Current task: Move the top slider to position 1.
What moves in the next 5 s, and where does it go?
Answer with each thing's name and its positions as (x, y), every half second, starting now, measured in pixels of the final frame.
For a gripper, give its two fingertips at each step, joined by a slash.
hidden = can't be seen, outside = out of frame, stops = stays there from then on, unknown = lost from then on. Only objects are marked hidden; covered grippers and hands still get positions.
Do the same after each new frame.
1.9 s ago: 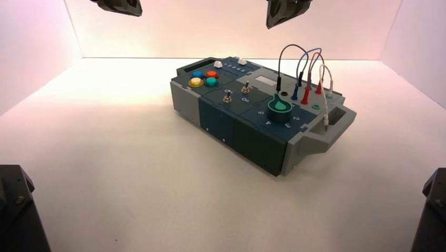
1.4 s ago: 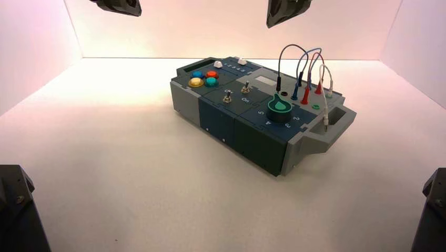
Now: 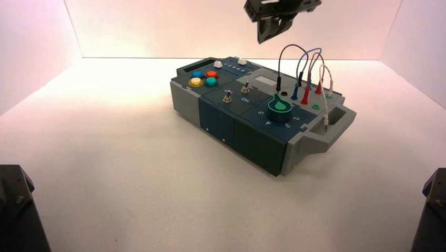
robot's left gripper: outside outside outside outside outside (128, 1)/(128, 1) (127, 2)/(127, 2) (127, 2)/(127, 2) stops
robot's right gripper: (260, 36)/(260, 36) (249, 39)/(250, 39) (249, 45)/(250, 45) (250, 48)/(250, 48) (250, 53)/(250, 52) (247, 55)/(247, 55) (244, 56)/(244, 56) (240, 53)/(240, 53) (234, 50)/(234, 50) (234, 51)/(235, 51) (241, 50)/(241, 50)

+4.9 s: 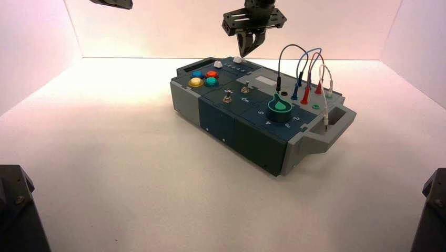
robot's right gripper: (240, 50)/(240, 50) (242, 54)/(242, 54) (237, 52)/(237, 52) (234, 48)/(234, 48) (238, 51)/(238, 51) (238, 56)/(238, 56) (234, 56)/(234, 56) (234, 54)/(235, 54) (247, 40)/(247, 40) (246, 33)/(246, 33) (244, 34)/(244, 34)

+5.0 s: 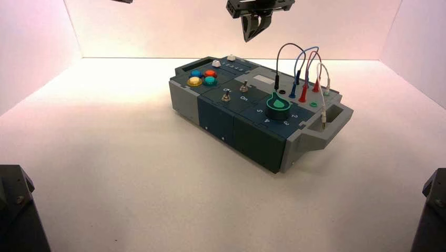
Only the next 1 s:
robot's left gripper: outside outside (127, 4)/(127, 4)

